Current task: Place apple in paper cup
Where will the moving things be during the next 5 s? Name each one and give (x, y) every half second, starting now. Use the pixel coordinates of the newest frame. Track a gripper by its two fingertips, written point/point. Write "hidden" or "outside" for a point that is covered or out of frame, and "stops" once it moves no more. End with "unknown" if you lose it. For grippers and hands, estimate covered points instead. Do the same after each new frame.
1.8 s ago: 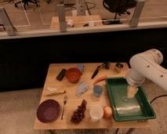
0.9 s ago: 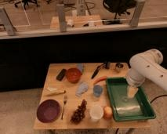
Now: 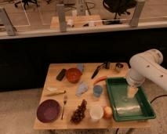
robot's right gripper: (129, 98)/(123, 79) (125, 101)/(119, 81) (121, 107)/(113, 88) (120, 112)/(110, 94) (116, 118)/(106, 99) (112, 121)/(103, 101) (112, 120)/(102, 101) (112, 121)/(102, 101) (111, 120)/(102, 101) (111, 120)/(102, 101) (110, 120)/(101, 101)

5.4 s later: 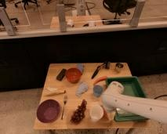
red-yellow apple: (107, 112) (107, 111) (106, 111) (106, 110) (106, 107) (110, 103) (112, 99) (109, 101) (101, 105) (97, 109) (96, 110)
robot's right gripper: (109, 120)/(101, 102) (107, 116)/(103, 108) (105, 113)/(103, 110) (104, 111)/(102, 108) (104, 108)/(103, 105) (109, 104)/(108, 101) (113, 99)/(112, 96) (108, 102)/(106, 98) (101, 106)/(99, 102) (97, 113)/(92, 106) (100, 119)/(89, 102)

